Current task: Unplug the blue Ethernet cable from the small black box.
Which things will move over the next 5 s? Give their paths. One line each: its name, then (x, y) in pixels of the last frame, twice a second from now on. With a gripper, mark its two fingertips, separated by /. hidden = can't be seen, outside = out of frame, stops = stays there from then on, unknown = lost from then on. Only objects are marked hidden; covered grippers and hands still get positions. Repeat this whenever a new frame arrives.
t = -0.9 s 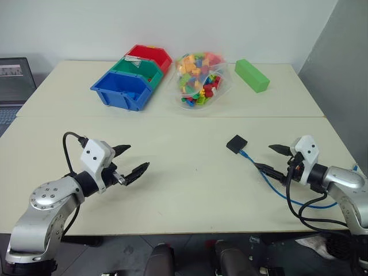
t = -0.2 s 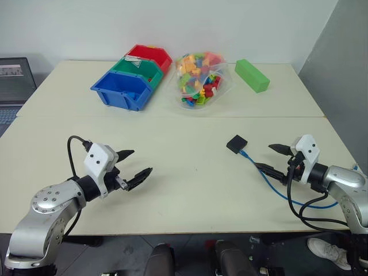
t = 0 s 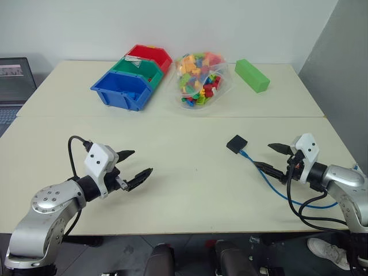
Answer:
small black box: (237, 144) (237, 144) (237, 144) (236, 145) (226, 145) (193, 141) (186, 141) (183, 140) (183, 145) (179, 152) (179, 154)
blue Ethernet cable: (299, 193) (299, 193) (299, 193) (299, 193) (293, 188) (274, 172) (267, 170) (265, 168) (264, 171) (262, 174) (262, 177)
left gripper: (135, 151)/(153, 168) (137, 152)/(155, 170) (152, 154)/(166, 174) (161, 156)/(173, 177) (168, 153)/(178, 173) (176, 137)/(183, 147) (185, 138)/(187, 145) (186, 140)/(188, 145) (185, 146)/(187, 151) (182, 153)/(183, 159) (182, 154)/(183, 160)
right gripper: (268, 145)/(253, 162) (267, 144)/(252, 161) (264, 151)/(248, 165) (249, 151)/(241, 160) (234, 151)/(232, 155) (205, 143)/(205, 148) (199, 142)/(200, 148) (196, 140)/(197, 147) (195, 147)/(197, 167) (199, 152)/(195, 168) (193, 151)/(189, 162)

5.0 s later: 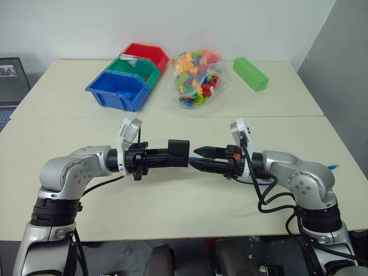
small black box: (179, 154) (179, 154) (178, 154) (178, 155) (178, 155) (178, 155) (178, 158) (167, 155) (150, 144) (133, 134) (125, 131)
blue Ethernet cable: (262, 177) (262, 177) (262, 177) (261, 178) (261, 179) (260, 180) (259, 182) (273, 175) (282, 173) (291, 170) (295, 169)
left gripper: (182, 154)/(183, 160) (181, 154)/(183, 160) (181, 155)/(182, 160) (181, 155)/(182, 161) (181, 155)/(182, 161) (181, 156)/(182, 161) (181, 158)/(182, 164) (170, 155)/(171, 160) (151, 143)/(154, 148) (131, 132)/(137, 136) (123, 129)/(129, 132)
right gripper: (193, 151)/(189, 162) (193, 153)/(189, 163) (192, 155)/(189, 163) (191, 156)/(189, 164) (191, 157)/(188, 165) (191, 159)/(188, 165) (191, 162)/(189, 167) (228, 143)/(226, 145) (215, 140)/(210, 149) (203, 136)/(195, 152) (197, 135)/(189, 154)

